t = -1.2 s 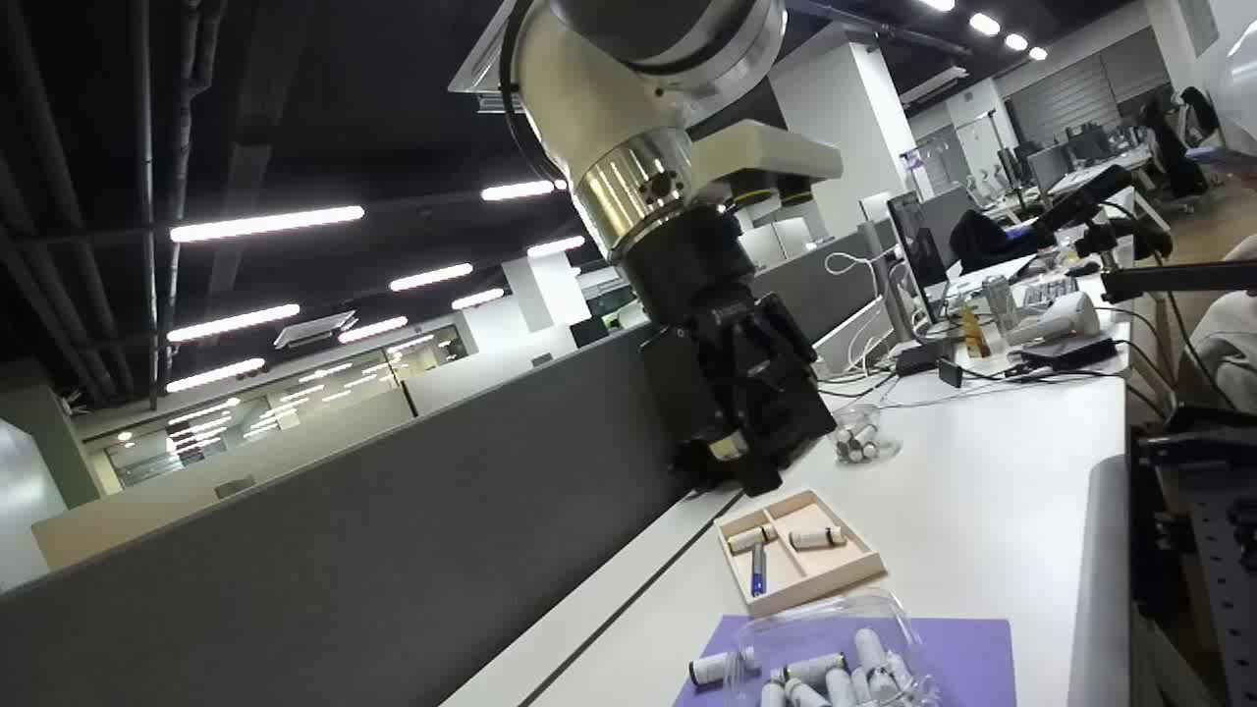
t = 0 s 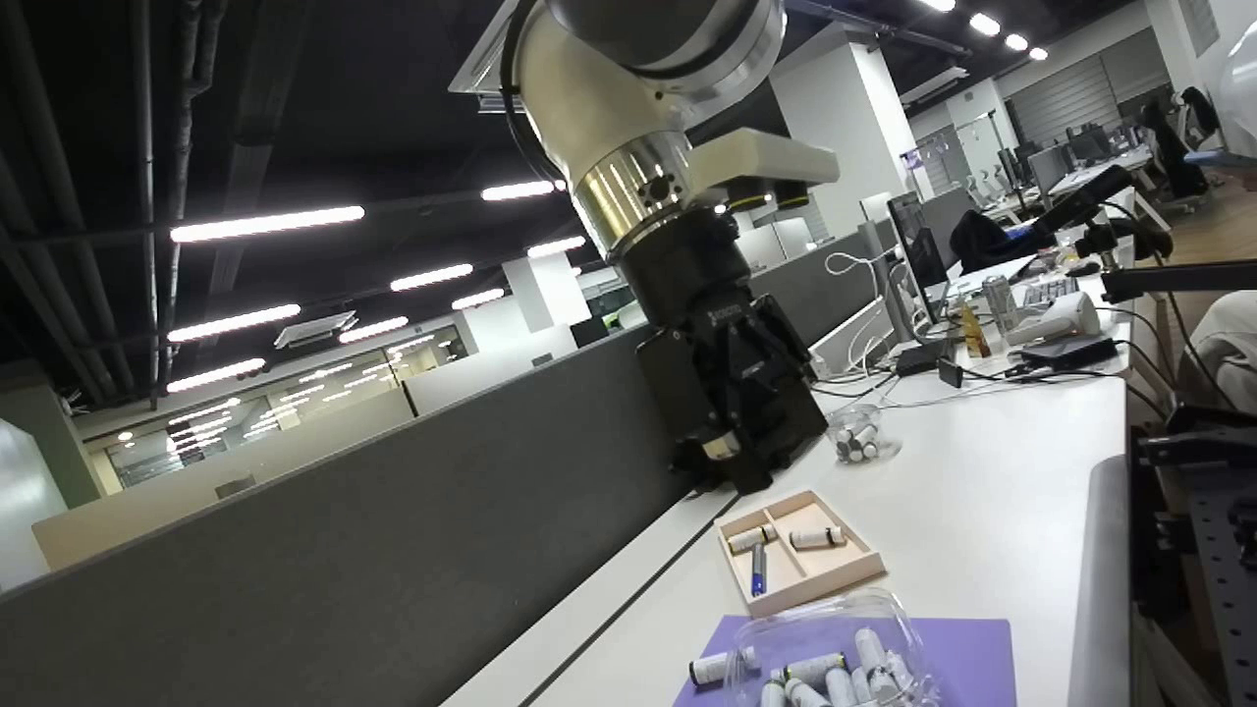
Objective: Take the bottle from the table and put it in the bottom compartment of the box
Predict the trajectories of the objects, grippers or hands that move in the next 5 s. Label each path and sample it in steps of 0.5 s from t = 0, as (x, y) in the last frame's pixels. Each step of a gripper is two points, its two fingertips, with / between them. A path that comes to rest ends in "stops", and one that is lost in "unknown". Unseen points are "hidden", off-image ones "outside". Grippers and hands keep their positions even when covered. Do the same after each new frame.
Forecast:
small white bottle with dark band: (723, 668) (723, 668) (723, 668) (723, 668) (723, 668) (723, 668) (723, 668) (723, 668) (712, 653) (688, 605) (684, 538)
gripper: (808, 434)/(756, 484) (724, 421)/(671, 463) (707, 445)/(654, 483) (706, 450)/(655, 489) (710, 483)/(675, 528) (728, 552)/(704, 606) (730, 599)/(707, 657) (725, 631)/(708, 677) (721, 651)/(714, 668) (686, 599)/(678, 614) (679, 522)/(667, 532)

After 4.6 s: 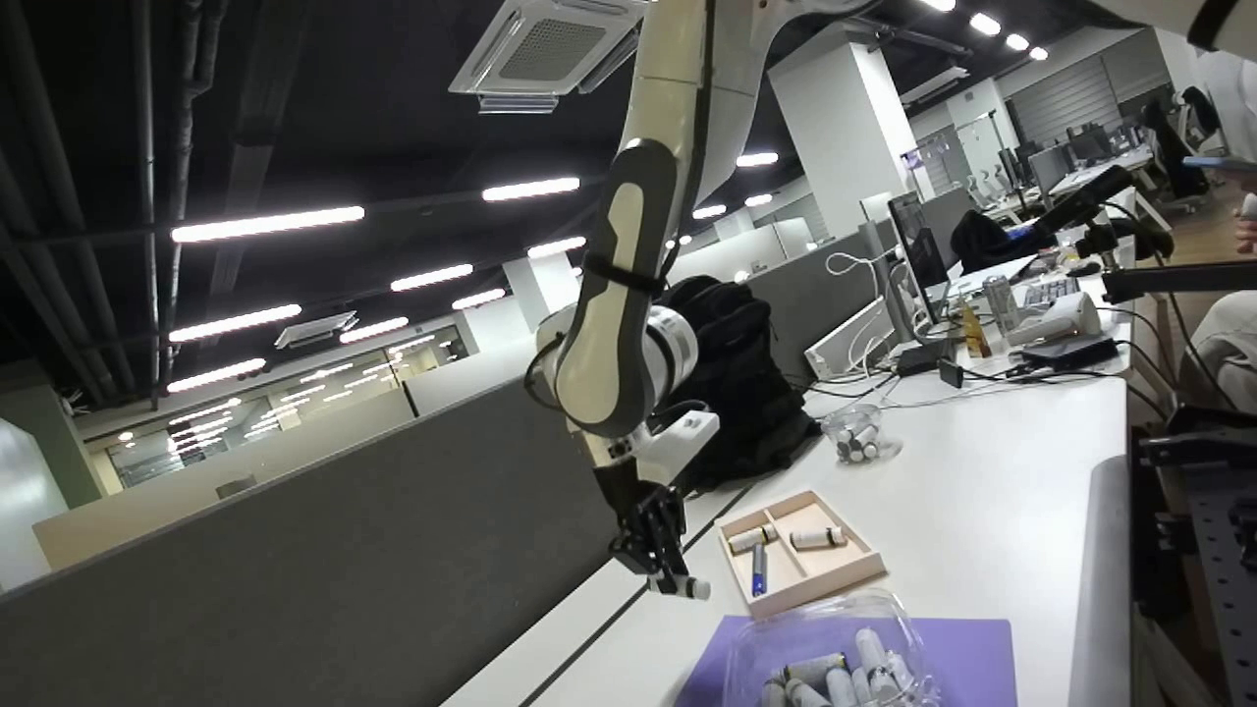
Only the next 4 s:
small white bottle with dark band: (680, 585) (685, 526) (709, 519) (734, 515) (763, 514) (801, 521) (821, 538) stops
gripper: (679, 579)/(670, 593) (684, 516)/(671, 525) (715, 513)/(700, 520) (751, 498)/(736, 506) (757, 503)/(743, 511) (799, 509)/(786, 518) (824, 525)/(813, 537) (825, 518)/(802, 549) (810, 486)/(774, 526)

